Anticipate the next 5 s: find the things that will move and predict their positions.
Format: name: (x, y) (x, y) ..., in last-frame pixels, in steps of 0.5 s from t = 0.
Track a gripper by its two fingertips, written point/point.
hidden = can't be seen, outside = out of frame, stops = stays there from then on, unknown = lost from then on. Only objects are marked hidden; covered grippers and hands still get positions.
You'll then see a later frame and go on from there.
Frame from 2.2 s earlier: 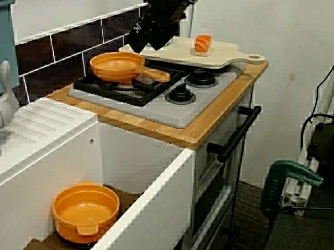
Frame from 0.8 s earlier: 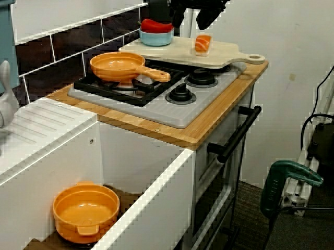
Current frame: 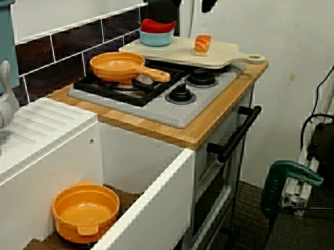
black robot gripper: (177, 6)/(205, 12) (187, 7)/(213, 16) (197, 8)/(222, 20) (204, 10)/(228, 23) (200, 11)/(223, 25) (195, 13)/(219, 27) (195, 16)/(219, 30) (197, 19)/(221, 33) (197, 25)/(221, 39) (196, 32)/(220, 46) (192, 37)/(217, 49)

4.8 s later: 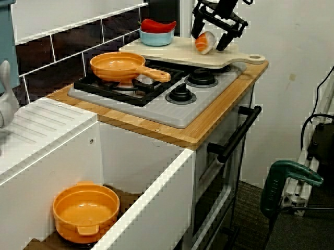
salmon sushi piece: (206, 43) (200, 41) (194, 39) (177, 31) (151, 18) (141, 23) (131, 29) (126, 35) (125, 42) (124, 48) (124, 54)
black robot gripper: (195, 37)/(220, 50) (189, 36)/(213, 47) (183, 35)/(206, 44) (166, 26)/(188, 34) (140, 13)/(163, 20) (129, 19)/(153, 27) (118, 26)/(143, 34) (113, 32)/(138, 40) (113, 38)/(137, 47) (112, 44)/(137, 52) (114, 48)/(140, 56)

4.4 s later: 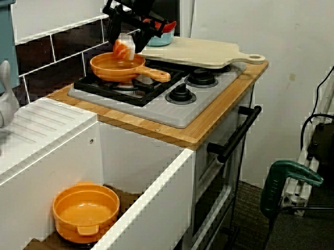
salmon sushi piece: (124, 47) (124, 53) (124, 59) stops
black robot gripper: (112, 43)/(137, 52) (113, 47)/(140, 55) (115, 51)/(142, 59) (121, 48)/(149, 55) (132, 40)/(158, 47) (142, 31)/(166, 38) (150, 24)/(173, 30) (154, 17)/(177, 22) (159, 10)/(181, 15) (157, 12)/(175, 15) (154, 14)/(171, 17)

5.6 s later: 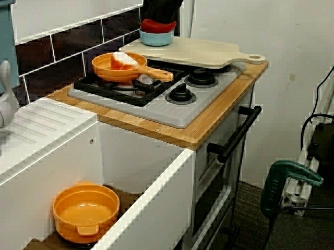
red chili pepper: (157, 27) (157, 27) (157, 27) (154, 26) (151, 22) (158, 19) (172, 19) (185, 20) (196, 28) (197, 34) (193, 39)
black robot gripper: (150, 19)/(167, 20) (149, 22)/(166, 22) (148, 26)/(165, 24) (149, 28)/(161, 23) (145, 22)/(157, 17) (152, 20)/(164, 15) (165, 19)/(178, 14) (178, 20)/(191, 15) (188, 28)/(202, 23) (190, 34)/(205, 31) (188, 39)/(204, 37)

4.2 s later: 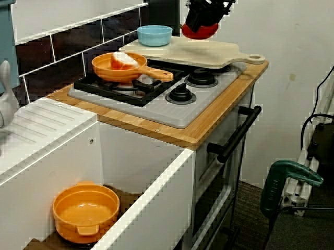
red chili pepper: (200, 31) (195, 36) (191, 41) (186, 46) stops
black robot gripper: (192, 31)/(206, 27) (189, 36)/(205, 33) (186, 41)/(204, 40) (184, 45)/(202, 47) (184, 38)/(204, 40) (176, 31)/(195, 33) (168, 24)/(187, 26) (162, 23)/(182, 25) (157, 25)/(177, 27) (140, 35)/(161, 36) (128, 40)/(150, 41)

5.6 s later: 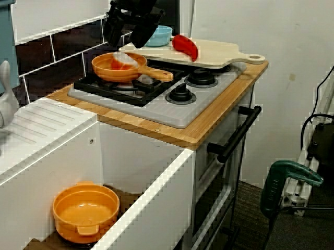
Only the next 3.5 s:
black robot gripper: (113, 46)/(137, 47) (110, 47)/(135, 48) (108, 48)/(132, 48) (106, 49)/(131, 49) (110, 54)/(134, 54) (110, 57)/(133, 54) (110, 60)/(132, 55) (110, 63)/(131, 56)

